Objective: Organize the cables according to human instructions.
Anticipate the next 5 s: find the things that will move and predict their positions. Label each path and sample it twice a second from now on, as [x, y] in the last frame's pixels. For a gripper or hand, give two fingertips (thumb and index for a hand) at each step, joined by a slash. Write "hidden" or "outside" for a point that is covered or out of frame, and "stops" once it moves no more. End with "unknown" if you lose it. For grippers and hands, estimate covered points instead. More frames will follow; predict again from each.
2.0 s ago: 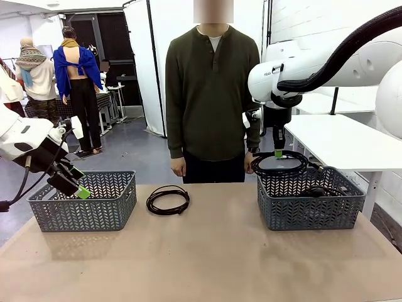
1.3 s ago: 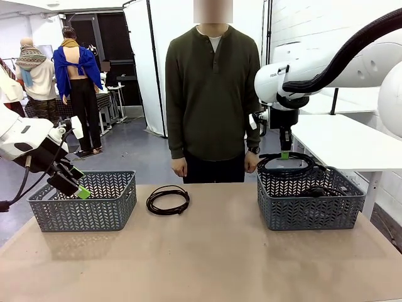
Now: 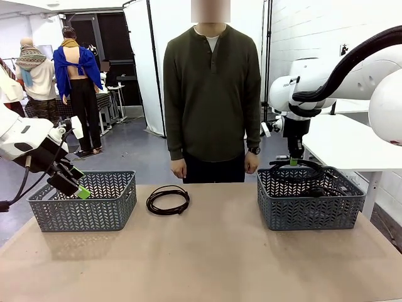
thick coiled black cable: [297, 172] [296, 179] [298, 203] stops
hand on the left: [185, 177]/[181, 177] [184, 177]/[180, 178] [182, 178]/[177, 179] [182, 177]/[178, 178] [183, 176]/[179, 176] [184, 175]/[180, 175] [185, 175]/[181, 175] [186, 174]/[181, 175] [186, 174]/[182, 175] [159, 174]/[154, 176] [141, 169]/[132, 173]
hand on the right: [246, 172]/[249, 173] [244, 172]/[248, 173] [242, 172]/[246, 174] [243, 172]/[246, 173] [243, 171]/[247, 173] [243, 171]/[247, 172] [245, 171]/[248, 172] [246, 171]/[250, 172] [247, 171]/[250, 172] [248, 172]/[252, 173] [255, 169]/[259, 171]
robot's right gripper: [292, 164]/[293, 165] [291, 164]/[292, 166] [289, 160]/[292, 168] [290, 157]/[295, 168] [293, 157]/[297, 168] [292, 155]/[296, 166] [285, 151]/[284, 162] [275, 161]/[270, 173] [266, 177]/[263, 193] stops

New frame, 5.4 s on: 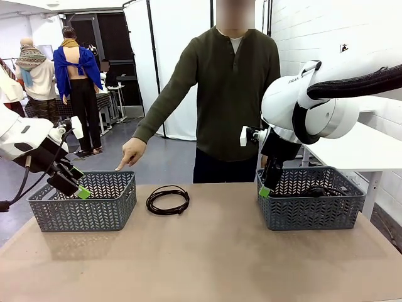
hand on the right: [262, 167]/[265, 169] [263, 166]/[266, 168] [261, 168]/[264, 170] [252, 171]/[256, 173] [245, 174]/[248, 175] stops
robot's left gripper: [87, 196]/[82, 178] [87, 196]/[82, 178] [87, 196]/[82, 178] [100, 195]/[94, 178] [126, 188]/[116, 176] [143, 183]/[129, 173] [145, 183]/[131, 173] [145, 183]/[131, 173] [150, 183]/[134, 174] [171, 178]/[149, 173] [191, 183]/[168, 180]

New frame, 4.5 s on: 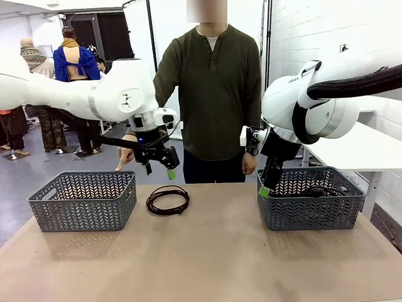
robot's left gripper: [171, 178]/[149, 173] [191, 183]/[168, 180] [192, 186]/[169, 183] [193, 185]/[170, 183] [192, 186]/[168, 185] [196, 187]/[172, 189] [199, 194]/[175, 195] stops

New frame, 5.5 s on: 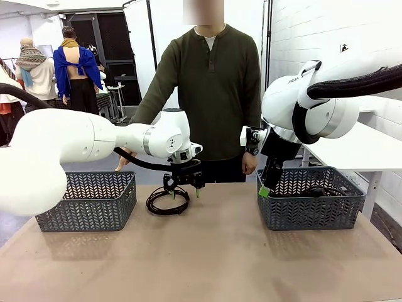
thin coiled black cable: [168, 201] [168, 201] [168, 201] [168, 201] [168, 201] [168, 201] [167, 200] [167, 200] [165, 189] [162, 177] [153, 162]
robot's left gripper: [199, 196]/[176, 198] [200, 197]/[178, 199] [200, 198]/[178, 200] [199, 198]/[178, 200] [199, 199]/[177, 201] [196, 200]/[180, 201] [191, 200]/[185, 201] [189, 200]/[186, 201] [188, 189]/[185, 189] [187, 175]/[184, 175] [178, 162]/[175, 162]

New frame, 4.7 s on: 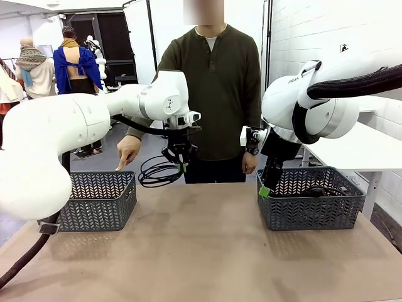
thin coiled black cable: [160, 172] [148, 155] [128, 144] [103, 149] [102, 154] [102, 152] [96, 152] [79, 160] [75, 167] [78, 173] [83, 174]
hand on the left: [127, 163]/[116, 170] [127, 163]/[116, 170] [127, 163]/[116, 170] [160, 170]/[155, 172] [179, 172]/[175, 172] [180, 173]/[177, 172] [182, 173]/[178, 173] stops
robot's left gripper: [185, 171]/[182, 171] [173, 154]/[170, 155] [157, 142]/[153, 142] [132, 147]/[129, 147] [130, 152]/[126, 152] [131, 151]/[127, 151] [126, 151]/[122, 151] [104, 156]/[101, 156] [103, 168]/[99, 168] [105, 174]/[101, 174] [110, 172]/[107, 173]

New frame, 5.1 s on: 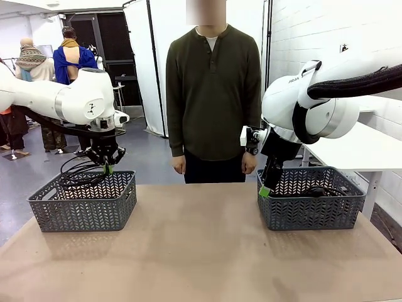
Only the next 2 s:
thin coiled black cable: [84, 174] [86, 178] [92, 205] stops
robot's left gripper: [110, 173]/[107, 173] [113, 173]/[108, 174] [118, 172]/[101, 172] [122, 165]/[97, 166] [123, 164]/[97, 167]

